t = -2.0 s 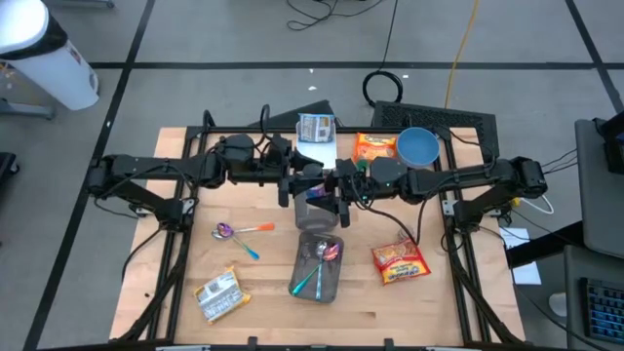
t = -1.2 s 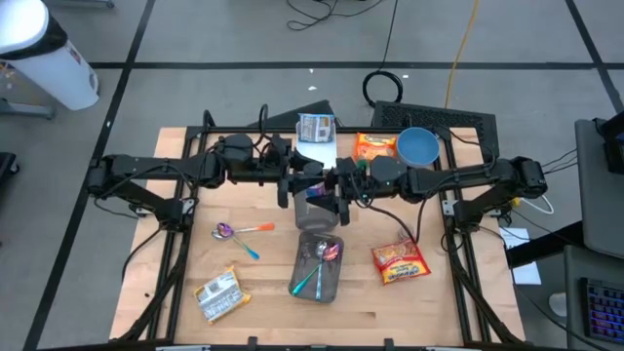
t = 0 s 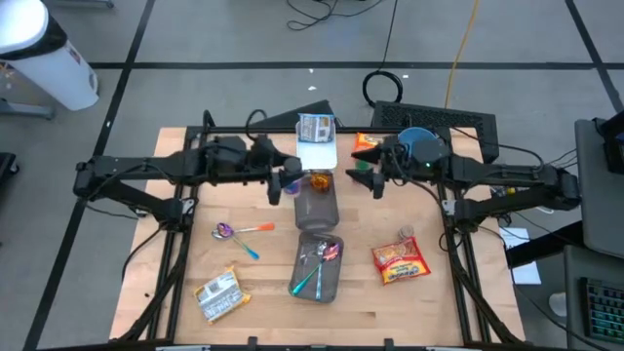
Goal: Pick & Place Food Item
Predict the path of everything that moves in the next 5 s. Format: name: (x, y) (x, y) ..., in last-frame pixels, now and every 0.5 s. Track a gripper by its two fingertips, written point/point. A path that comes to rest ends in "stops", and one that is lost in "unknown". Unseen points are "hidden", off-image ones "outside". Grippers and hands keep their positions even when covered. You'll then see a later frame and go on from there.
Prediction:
purple-labeled spice bottle: (292, 183) (298, 187) (299, 189) (302, 190) (307, 191) (310, 191) stops
robot's left gripper: (302, 158)/(306, 170) (307, 161)/(312, 171) (299, 168)/(306, 175) (302, 165)/(311, 169) (312, 169)/(323, 174) (307, 171)/(318, 175) (302, 167)/(313, 171) (302, 165)/(313, 168) (303, 165)/(315, 169) (305, 168)/(318, 172) (309, 169)/(323, 175)
robot's right gripper: (346, 171)/(351, 156) (359, 184)/(361, 176) (357, 193)/(359, 183) (357, 192)/(359, 180) (356, 199)/(359, 185) (357, 201)/(360, 188) stops

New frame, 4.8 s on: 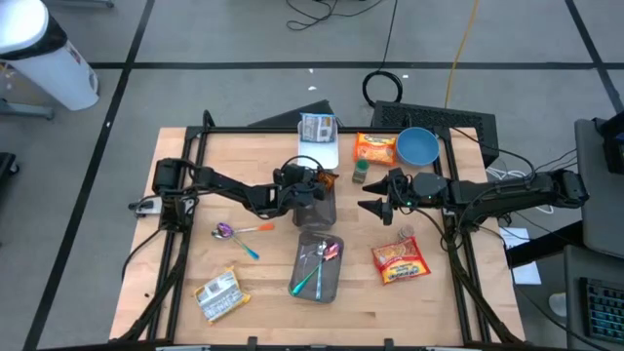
robot's left gripper: (306, 168)/(321, 173) (312, 169)/(326, 177) (313, 168)/(326, 176) (312, 161)/(324, 170) (313, 154)/(321, 164) (318, 160)/(323, 170) (322, 171)/(323, 184) (317, 171)/(317, 178) (315, 154)/(316, 159) (314, 151)/(315, 155) (315, 148)/(314, 154)

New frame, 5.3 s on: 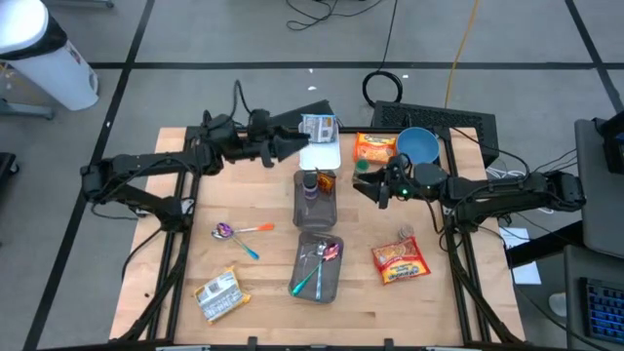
robot's left gripper: (311, 136)/(309, 143) (302, 113)/(297, 121) (306, 123)/(300, 129) (300, 146)/(302, 158) (285, 150)/(291, 165) (249, 182)/(257, 196) (233, 205)/(240, 220) (239, 217)/(243, 232) (244, 223)/(247, 238) (243, 227)/(245, 239) (243, 233)/(243, 234)
robot's right gripper: (353, 185)/(356, 177) (354, 180)/(356, 172) (355, 177)/(356, 169) (361, 173)/(358, 164) (362, 176)/(363, 161) (357, 186)/(357, 171) (351, 189)/(352, 174) (350, 186)/(353, 171) stops

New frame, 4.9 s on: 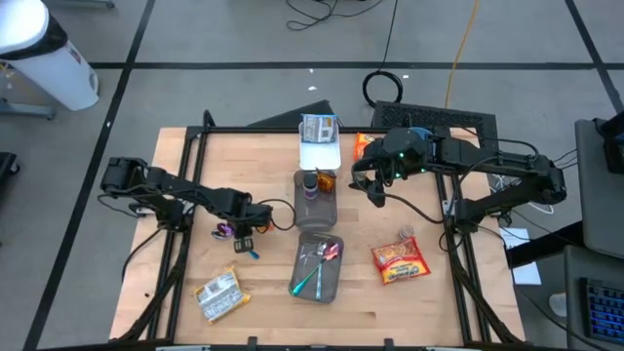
orange-handled spoon: (243, 230) (243, 225) (243, 200) (262, 196) (272, 208) (282, 220) (289, 223) (288, 222) (289, 207) (301, 190) (328, 162)
purple spoon with blue handle: (237, 240) (240, 237) (265, 251) stops
robot's left gripper: (243, 232)/(243, 235) (244, 227)/(244, 228) (245, 203)/(245, 203) (265, 197)/(265, 198) (284, 215)/(284, 215) (289, 224)/(288, 224) (294, 224)/(294, 224) (293, 223)/(293, 223) (299, 206)/(299, 209) (312, 161)/(312, 166) (282, 104)/(284, 112)
robot's right gripper: (349, 186)/(351, 171) (347, 185)/(350, 170) (348, 185)/(350, 171) (343, 200)/(341, 181) (324, 213)/(320, 193) (321, 215)/(317, 196) (320, 211)/(318, 200) (320, 210)/(320, 209) (321, 208)/(321, 208) (327, 200)/(327, 200) (360, 167)/(360, 167)

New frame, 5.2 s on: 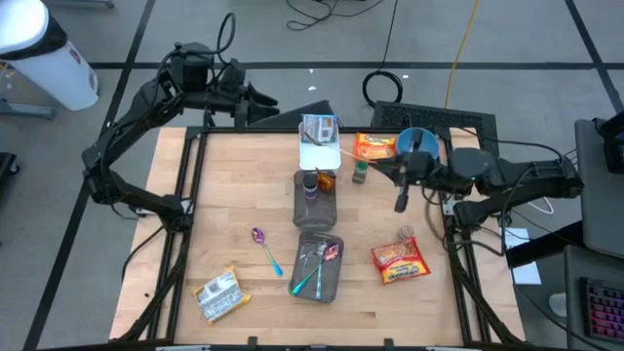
orange-handled spoon: (340, 150) (359, 136) (356, 139) (355, 141) (359, 136) (359, 132) (349, 139) (345, 141) (344, 141) (343, 140) (327, 169)
robot's left gripper: (279, 103)/(280, 111) (310, 117)/(309, 126) (321, 108)/(317, 115) (324, 111)/(319, 118) (325, 123)/(318, 130) (327, 121)/(320, 128) (326, 117)/(320, 124) (326, 118)/(321, 124) (322, 121)/(322, 122) (322, 125)/(321, 126) (322, 130)/(322, 130)
robot's right gripper: (370, 162)/(370, 162) (390, 155)/(390, 155) (390, 161)/(390, 161) (388, 162)/(388, 162) (390, 153)/(390, 153) (391, 154)/(391, 154) (378, 162)/(378, 162) (379, 161)/(379, 161) (379, 160)/(379, 160) (378, 162)/(377, 159) (388, 160)/(384, 149)

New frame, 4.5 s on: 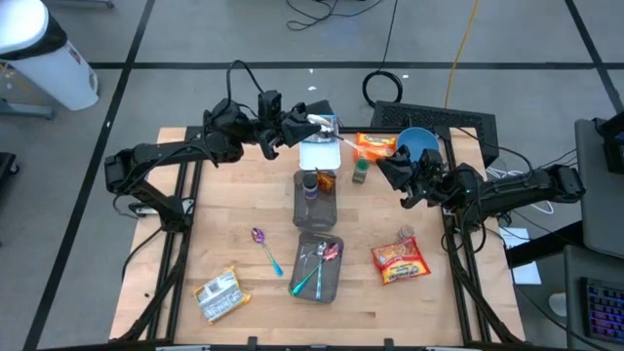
orange-handled spoon: (343, 140) (327, 169) (310, 198) (313, 237) (313, 262) (312, 269) (312, 270) (311, 270) (311, 272) (312, 273) (316, 271)
robot's left gripper: (322, 125)/(321, 126) (322, 130)/(322, 130) (308, 175)/(308, 175) (326, 219)/(326, 219) (331, 242)/(332, 242) (334, 244)/(334, 244) (332, 240)/(332, 240) (329, 250)/(329, 250) (330, 251)/(330, 251) (331, 251)/(331, 251) (336, 246)/(337, 246)
robot's right gripper: (378, 162)/(377, 159) (388, 160)/(384, 149) (394, 162)/(391, 151) (395, 165)/(393, 153) (406, 167)/(405, 155) (403, 170)/(403, 158) stops

